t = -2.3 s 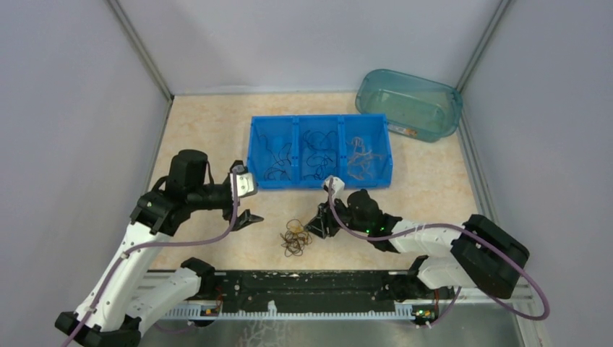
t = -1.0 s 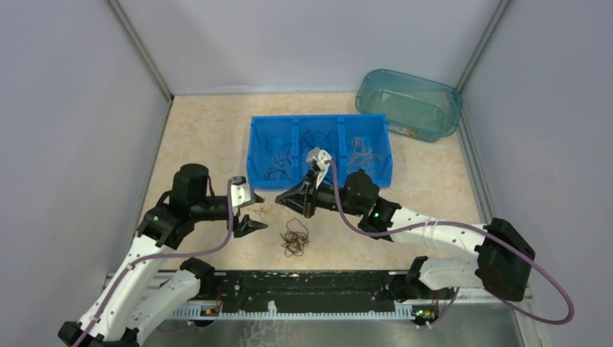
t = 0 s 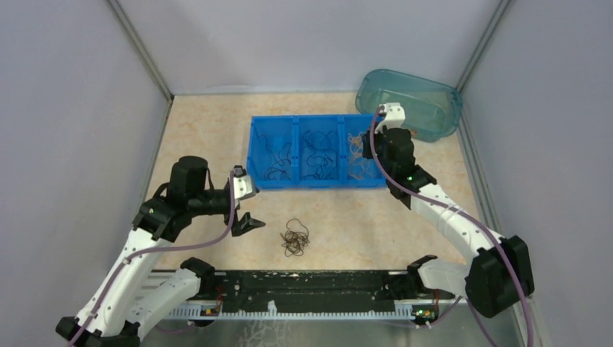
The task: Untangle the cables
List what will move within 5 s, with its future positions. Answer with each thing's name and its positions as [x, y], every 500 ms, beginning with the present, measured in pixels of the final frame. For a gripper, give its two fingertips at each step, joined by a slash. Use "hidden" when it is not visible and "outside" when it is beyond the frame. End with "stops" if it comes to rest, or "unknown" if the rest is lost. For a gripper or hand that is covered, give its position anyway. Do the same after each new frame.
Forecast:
tan cable: [357, 148] [363, 155] stops
long brown cable: [295, 238] [295, 238] [295, 238] [295, 238] [293, 237] [276, 226] [275, 228] [278, 231] [278, 229] [278, 226] [278, 219]
thin dark cable: [294, 242] [294, 242] [294, 242] [294, 242] [292, 241] [277, 229] [275, 231] [278, 234] [279, 232] [279, 229] [278, 223]
robot's left gripper: [259, 193]/[265, 223] [257, 190]/[266, 218] [257, 185]/[267, 213] [257, 185]/[265, 214] [260, 198]/[265, 228] [267, 200]/[271, 229] [270, 212]/[268, 241] [271, 215]/[271, 225] [272, 215]/[271, 228] [273, 216]/[272, 225] [273, 216]/[273, 216]
robot's right gripper: [364, 135]/[364, 135] [358, 131]/[378, 130] [306, 219]/[312, 210] [301, 240]/[304, 234] [297, 229]/[297, 228] [274, 213]/[274, 213] [270, 212]/[271, 211] [270, 210]/[271, 209] [272, 209]/[273, 208] [275, 208]/[275, 207] [276, 209]/[278, 205]

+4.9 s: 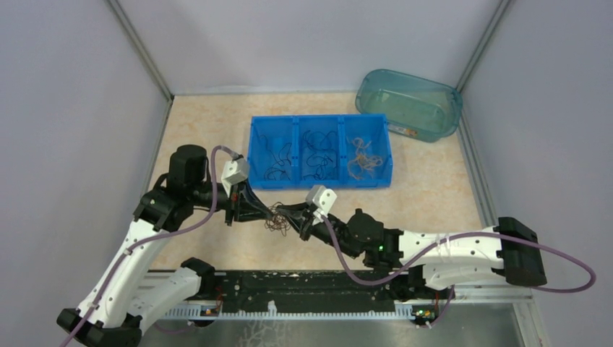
long brown cable: [278, 219] [277, 218] [272, 213] [268, 208] [270, 193] [262, 176] [240, 146] [205, 122] [182, 113] [205, 133] [228, 152]
thin dark cable: [278, 222] [277, 223] [273, 218] [269, 214] [283, 222] [293, 228] [292, 230] [273, 227] [251, 220] [254, 231] [263, 227]
robot's left gripper: [273, 216]/[273, 216] [272, 212]/[272, 212] [273, 205]/[273, 205] [269, 192]/[269, 192] [257, 161]/[257, 161] [237, 121]/[237, 121] [201, 68]/[201, 68] [166, 43]/[166, 43] outside [183, 55]/[183, 55] [201, 82]/[206, 87]
robot's right gripper: [276, 207]/[276, 206] [283, 211]/[296, 187] [268, 210]/[278, 194] [260, 204]/[266, 196] [283, 219]/[288, 213] [296, 227]/[302, 221] [298, 234]/[308, 224] [303, 242]/[318, 228] [306, 240]/[324, 223] [235, 186]/[254, 158] [260, 194]/[260, 194]

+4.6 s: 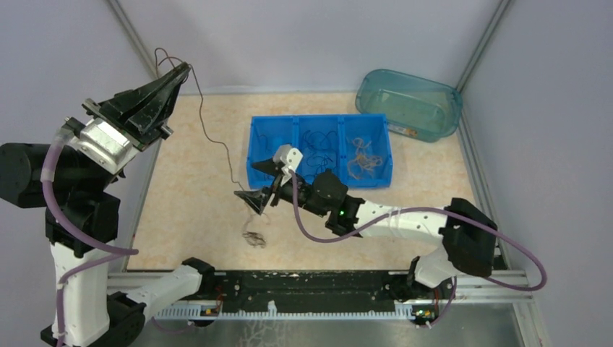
long brown cable: [210, 137] [232, 156] [255, 175] [277, 194] [269, 197] [260, 200] [253, 203] [250, 207] [251, 219] [250, 200] [251, 187]
thin dark cable: [255, 234] [265, 225] [275, 217] [285, 208] [279, 214] [273, 221] [267, 222] [263, 223] [261, 236] [260, 219] [261, 207]
robot's left gripper: [188, 63]/[188, 63] [206, 87]/[229, 115] [258, 171]/[266, 204] [262, 187]/[270, 217] [255, 184]/[266, 216] [251, 186]/[262, 219] [264, 185]/[269, 216] [268, 203]/[267, 224] [267, 204]/[267, 204] [266, 191]/[266, 191] [268, 186]/[268, 186]
robot's right gripper: [235, 190]/[250, 164] [263, 190]/[263, 190] [263, 180]/[263, 180] [248, 172]/[248, 172] [232, 168]/[232, 168] [224, 169]/[225, 168] [214, 173]/[214, 173] [208, 180]/[208, 180] [208, 202]/[217, 175] [273, 234]/[279, 200] [249, 211]/[260, 188]

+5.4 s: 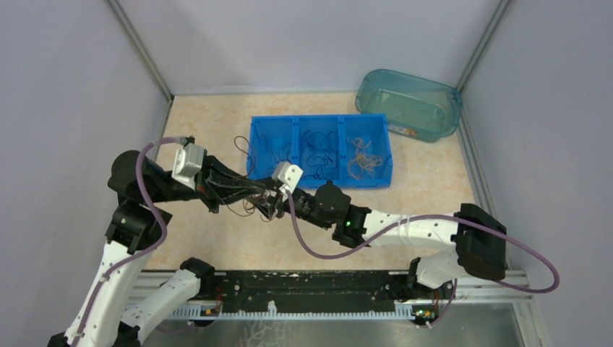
long brown cable: [249, 184] [240, 180] [239, 175] [226, 155] [226, 153] [233, 164] [233, 166] [230, 164] [228, 162] [229, 159] [232, 151]
thin dark cable: [262, 205] [266, 217] [275, 207] [246, 185] [243, 192] [255, 207] [247, 197] [244, 195] [247, 194] [252, 196] [269, 201]
robot's left gripper: [265, 186]/[265, 186] [257, 174]/[257, 174] [255, 165]/[255, 165] [258, 161]/[258, 161] [241, 133]/[241, 133] [252, 152]/[252, 152] [254, 156]/[254, 156] [253, 156]/[253, 156] [252, 156]/[252, 156] [253, 154]/[253, 154] [252, 144]/[252, 144]
robot's right gripper: [245, 195]/[253, 181] [276, 223]/[279, 217] [291, 222]/[305, 204] [288, 230]/[300, 199] [299, 231]/[316, 207] [260, 187]/[277, 160] [249, 186]/[264, 163] [244, 184]/[258, 164] [244, 174]/[259, 155] [237, 178]/[251, 160] [260, 200]/[265, 193]

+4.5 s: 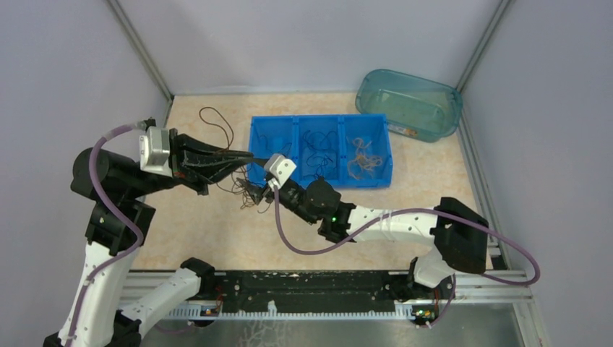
long brown cable: [229, 159] [232, 151] [218, 140] [196, 126] [206, 134] [213, 138] [212, 136] [213, 137] [195, 124] [177, 111] [166, 105]
thin dark cable: [251, 196] [268, 201] [254, 195] [224, 180] [252, 209] [252, 215] [247, 211] [260, 217] [276, 227] [292, 237] [269, 228]
robot's left gripper: [253, 154]/[253, 154] [252, 144]/[252, 144] [250, 134]/[250, 134] [225, 101]/[225, 101] [233, 115]/[233, 115] [241, 125]/[241, 125] [235, 122]/[235, 122] [236, 123]/[236, 123] [223, 103]/[223, 103] [181, 64]/[181, 64] [167, 53]/[167, 53]
robot's right gripper: [237, 177]/[251, 159] [258, 199]/[264, 192] [272, 216]/[283, 202] [297, 237]/[309, 223] [274, 201]/[287, 183] [252, 205]/[257, 195] [268, 230]/[275, 217] [257, 210]/[260, 204] [276, 227]/[278, 222] [290, 232]/[292, 229] [294, 239]/[304, 226]

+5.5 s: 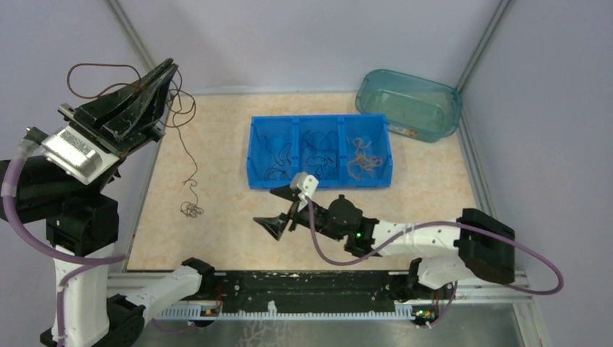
long brown cable: [153, 104] [186, 125] [223, 149] [231, 145] [240, 140] [242, 131] [241, 119] [253, 124] [268, 131] [272, 146] [274, 157]
thin dark cable: [192, 204] [239, 223] [286, 237] [300, 243] [313, 249] [322, 249] [329, 246] [331, 245] [331, 244] stops
robot's left gripper: [173, 59]/[173, 59] [179, 67]/[179, 67] [237, 122]/[237, 122] [262, 170]/[262, 170] [223, 109]/[223, 109] [205, 78]/[205, 78] [228, 78]/[228, 78] [257, 107]/[257, 107] [272, 109]/[272, 109] [277, 114]/[286, 125] [269, 121]/[281, 135]
robot's right gripper: [254, 217]/[270, 191] [236, 214]/[242, 203] [264, 199]/[265, 198] [268, 201]/[269, 201] [296, 212]/[296, 212] [324, 217]/[324, 217] [325, 217]/[325, 217] [322, 215]/[323, 214] [322, 213]/[322, 213] stops

